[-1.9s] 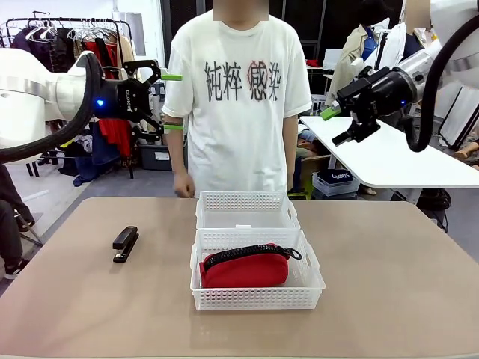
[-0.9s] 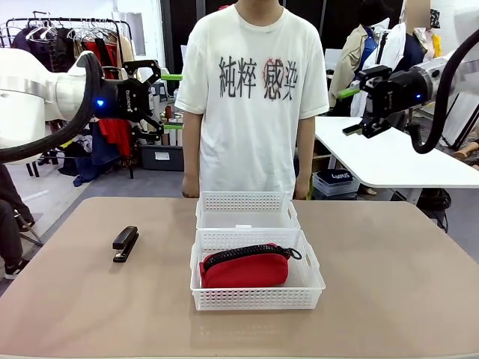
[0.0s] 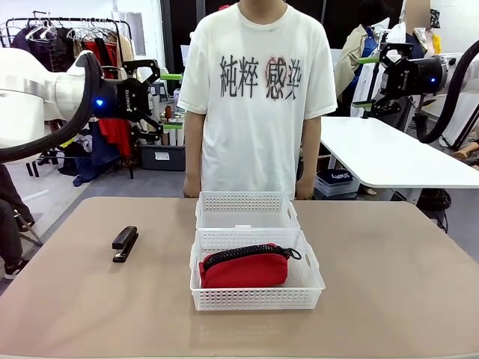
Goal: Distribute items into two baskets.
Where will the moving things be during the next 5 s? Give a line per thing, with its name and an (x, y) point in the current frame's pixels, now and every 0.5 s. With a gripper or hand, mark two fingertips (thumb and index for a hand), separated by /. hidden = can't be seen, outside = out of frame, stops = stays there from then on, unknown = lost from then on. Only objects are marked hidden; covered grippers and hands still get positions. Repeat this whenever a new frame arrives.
hand on the left: (199, 195)/(194, 197) (196, 195)/(191, 197) (194, 178)/(191, 186) (193, 156)/(190, 171) (147, 188)/(124, 211) (148, 188)/(127, 212) (153, 187)/(132, 211) (158, 186)/(137, 209) (160, 186)/(140, 209) (163, 185)/(142, 207) (166, 186)/(145, 208)
hand on the right: (296, 196)/(301, 199) (293, 196)/(298, 199) (291, 196)/(295, 199) (290, 195)/(293, 199) (284, 193)/(287, 197) (280, 185)/(281, 190) (283, 186)/(285, 190) (287, 187)/(288, 191) (290, 187)/(292, 191) (293, 186)/(295, 190) (297, 186)/(298, 191)
robot's left gripper: (182, 80)/(184, 124) (182, 80)/(184, 124) (182, 80)/(184, 124) (182, 80)/(184, 124) (182, 80)/(184, 124) (182, 80)/(184, 124) (182, 80)/(184, 124) (182, 82)/(183, 126) (163, 144)/(142, 172) (141, 183)/(113, 188) (145, 186)/(116, 191)

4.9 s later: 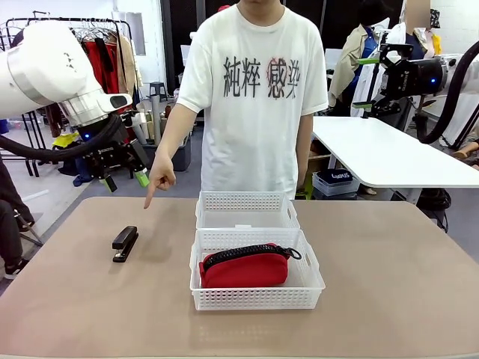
black stapler: (125, 244) (125, 244) (125, 244) (125, 244) (125, 244) (125, 244) (123, 243) (122, 230) (125, 184) (129, 139) (132, 124)
hand on the left: (166, 185)/(145, 208) (167, 186)/(146, 209) (167, 186)/(146, 208) (168, 186)/(147, 209) (170, 187)/(150, 210) (171, 187)/(151, 209) (173, 186)/(153, 208) (176, 185)/(158, 205) (186, 186)/(173, 200) (195, 187)/(189, 195) (199, 193)/(195, 197)
hand on the right: (296, 186)/(298, 191) (298, 186)/(300, 191) (300, 187)/(302, 191) (300, 187)/(302, 191) (300, 187)/(302, 191) (300, 187)/(302, 191) (301, 187)/(303, 192) (302, 188)/(304, 193) (302, 191)/(305, 196) (302, 194)/(307, 198) (298, 196)/(302, 199)
robot's left gripper: (144, 186)/(115, 191) (143, 189)/(114, 193) (130, 221)/(99, 220) (128, 236)/(97, 233) (136, 242)/(106, 238) (134, 243)/(112, 240) (128, 244)/(118, 242) (125, 231)/(114, 230) (123, 181)/(111, 181) (134, 132)/(121, 133) (139, 119)/(127, 119)

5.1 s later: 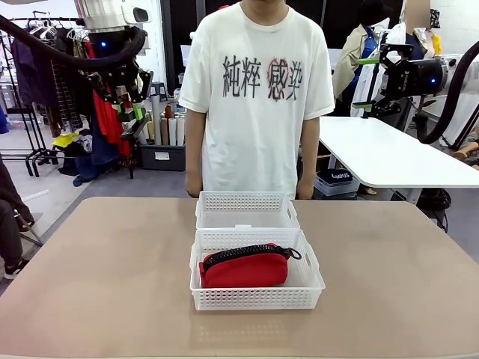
black stapler: (132, 122) (132, 122) (132, 122) (132, 122) (132, 122) (132, 122) (152, 132) (185, 135) (225, 147) (234, 157) (237, 167)
hand on the left: (200, 194)/(195, 197) (197, 194)/(193, 197) (193, 192)/(189, 197) (209, 162)/(209, 184) (210, 171)/(213, 196) (215, 169)/(219, 192) (222, 170)/(224, 194) (225, 169)/(227, 193) (225, 167)/(226, 191) stops
hand on the right: (297, 196)/(301, 199) (293, 196)/(296, 199) (289, 195)/(293, 199) (284, 189)/(286, 193) (282, 183)/(284, 188) (284, 186)/(285, 191) (289, 188)/(290, 192) (291, 188)/(293, 192) stops
robot's left gripper: (139, 119)/(127, 120) (139, 119)/(127, 120) (139, 119)/(127, 120) (139, 119)/(127, 120) (139, 119)/(127, 120) (139, 119)/(127, 120) (155, 130)/(145, 129) (188, 135)/(181, 132) (226, 149)/(222, 145) (234, 158)/(231, 154) (235, 162)/(232, 158)

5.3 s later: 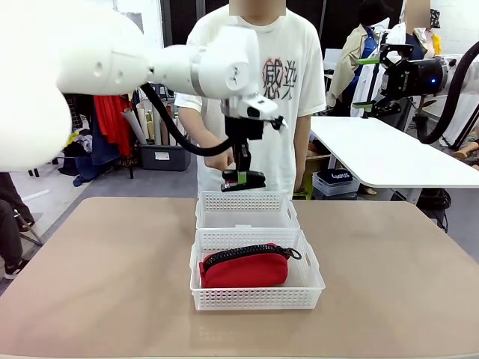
black stapler: (243, 181) (244, 201) (245, 213) (244, 219) (243, 221) stops
hand on the left: (227, 166)/(230, 189) (227, 166)/(231, 189) (227, 166)/(230, 189) (226, 166)/(229, 189) (225, 166)/(228, 189) (223, 166)/(226, 189) (222, 165)/(223, 188) (220, 165)/(221, 187) (218, 163)/(218, 182) (211, 166)/(208, 179) (200, 189)/(196, 194)
robot's left gripper: (244, 184)/(242, 178) (245, 205)/(244, 200) (246, 217)/(246, 211) (245, 224)/(244, 218) (244, 226)/(243, 221) (243, 228)/(242, 220) (243, 225)/(241, 210) (244, 217)/(240, 202) (246, 214)/(241, 199) (246, 215)/(241, 201) (258, 199)/(246, 189)

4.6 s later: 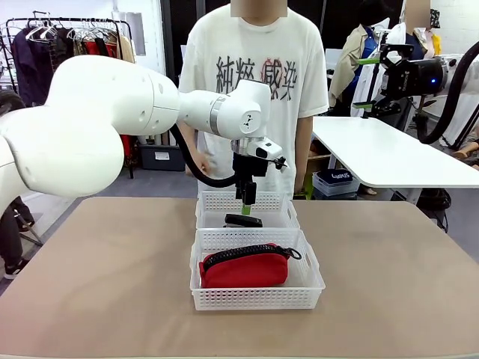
hand on the left: (209, 167)/(206, 178) (198, 194)/(194, 197) (194, 195)/(190, 197) (189, 195)/(184, 197) stops
hand on the right: (294, 188)/(296, 193) (293, 191)/(296, 194) (291, 190)/(292, 194) (286, 189)/(287, 192) (284, 188)/(285, 191) (283, 187)/(285, 191) (285, 190)/(286, 194) stops
robot's left gripper: (247, 215)/(242, 201) (261, 192)/(245, 184) (266, 149)/(244, 158) (235, 105)/(214, 123) (228, 106)/(208, 124) (223, 94)/(204, 120) (173, 41)/(168, 82) (154, 49)/(153, 91) (155, 53)/(153, 95) stops

